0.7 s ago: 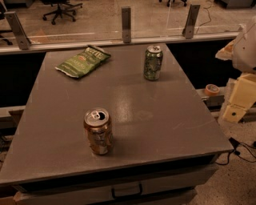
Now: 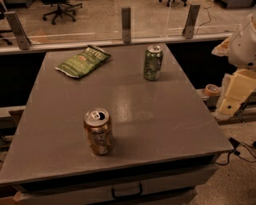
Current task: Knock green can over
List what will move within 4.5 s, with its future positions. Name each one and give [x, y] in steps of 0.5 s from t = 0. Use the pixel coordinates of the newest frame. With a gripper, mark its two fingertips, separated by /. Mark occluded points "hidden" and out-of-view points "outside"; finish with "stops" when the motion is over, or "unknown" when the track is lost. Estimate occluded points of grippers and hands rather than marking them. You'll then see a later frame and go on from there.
green can: [153, 63] [153, 63] [153, 63] [153, 63] [153, 63] [146, 67] [126, 78] [123, 82] stops
robot gripper: [219, 117]/[213, 52] [202, 99]/[202, 47] [185, 82]/[191, 41] [171, 77]/[181, 45] [158, 79]/[170, 48] [144, 82]/[154, 49] [129, 84]/[130, 48] [126, 81]/[126, 43] [149, 68]/[153, 28] [170, 56]/[178, 15]

